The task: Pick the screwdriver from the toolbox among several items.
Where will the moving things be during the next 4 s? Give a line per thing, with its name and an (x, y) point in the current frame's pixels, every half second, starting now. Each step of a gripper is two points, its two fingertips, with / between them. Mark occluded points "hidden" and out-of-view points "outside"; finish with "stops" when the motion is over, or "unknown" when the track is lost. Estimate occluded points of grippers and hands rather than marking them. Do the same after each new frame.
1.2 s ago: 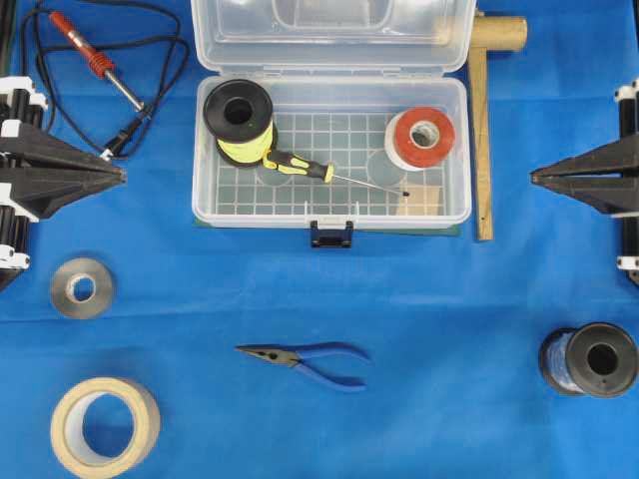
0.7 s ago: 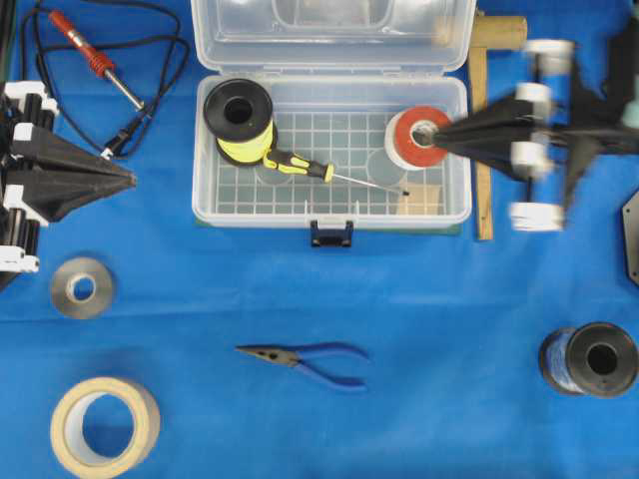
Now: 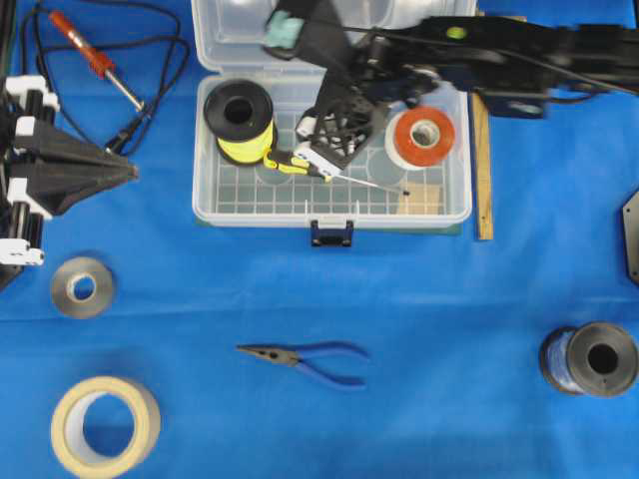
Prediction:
yellow and black screwdriver: (334, 175) (334, 175) (334, 181) (347, 171) (340, 248) (325, 318) (327, 322) stops
robot's left gripper: (132, 171)/(131, 177) (133, 160)/(132, 167) (133, 161)/(133, 168) (133, 159)/(133, 165) (130, 158)/(129, 165) (129, 158)/(129, 164) (127, 155)/(127, 162) (106, 154)/(106, 161) (107, 157)/(107, 163)
robot's right gripper: (299, 145)/(325, 109) (293, 182)/(316, 148) (295, 179)/(307, 161) (305, 165)/(317, 141) (305, 301)/(313, 274) (285, 327)/(292, 304) (290, 336)/(306, 279) (369, 275)/(378, 208) (516, 243)/(518, 175)

